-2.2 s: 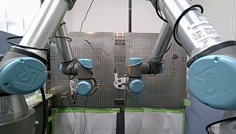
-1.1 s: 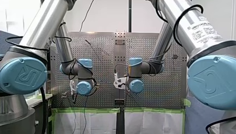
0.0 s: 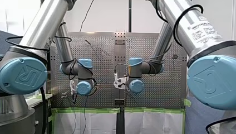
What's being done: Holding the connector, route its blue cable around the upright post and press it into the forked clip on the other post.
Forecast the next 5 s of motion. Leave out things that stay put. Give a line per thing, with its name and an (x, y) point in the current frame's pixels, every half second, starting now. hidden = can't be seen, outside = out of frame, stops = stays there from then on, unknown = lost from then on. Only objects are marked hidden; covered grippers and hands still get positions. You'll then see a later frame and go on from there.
robot's right gripper: (127, 79) (126, 79) (127, 79) (127, 79) (127, 79) (127, 79) (127, 79) (127, 79) (127, 79) (125, 84) (125, 84)

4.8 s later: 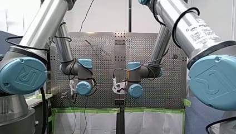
blue cable with connector: (86, 104) (83, 104) (82, 104) (84, 99) (81, 92) (78, 85) (77, 80) (76, 76) (74, 73) stops
robot's left gripper: (92, 82) (89, 84) (88, 84) (87, 78) (85, 71) (82, 63) (80, 52) (78, 45) (76, 40) (76, 41) (76, 37)
robot's right gripper: (125, 84) (125, 84) (125, 85) (120, 74) (121, 61) (118, 49) (116, 45) (115, 39) (115, 32) (115, 31) (114, 33)

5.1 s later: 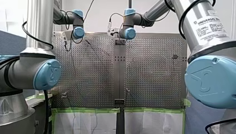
blue cable with connector: (75, 71) (74, 73) (76, 75) (79, 77) (82, 79) (85, 80) (86, 81) (88, 85) (89, 86) (91, 87) (93, 85)
robot's left gripper: (75, 36) (75, 41) (79, 48) (80, 48) (82, 54) stops
robot's right gripper: (114, 33) (115, 35) (116, 40) (117, 45) (117, 55) (117, 63) (118, 69) (119, 80) (122, 93) (130, 105) (139, 112)

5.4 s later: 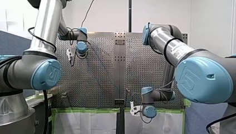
robot's left gripper: (82, 54) (82, 54) (82, 54) (82, 54) (81, 54) (75, 53) (73, 47) (75, 31) (80, 25) (85, 33) (86, 37)
robot's right gripper: (142, 109) (141, 99) (143, 100) (146, 100) (145, 101) (145, 102) stops

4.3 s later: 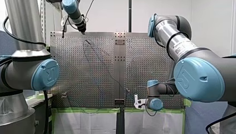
robot's left gripper: (84, 31) (87, 36) (84, 37) (80, 35) (78, 35) (78, 34) (85, 36) (92, 42) (97, 41) (101, 45) (98, 44)

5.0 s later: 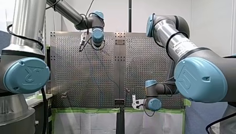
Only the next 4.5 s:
robot's left gripper: (98, 44) (99, 47) (97, 48) (97, 53) (95, 52) (95, 49) (93, 44) (95, 48) (97, 53) (99, 60)

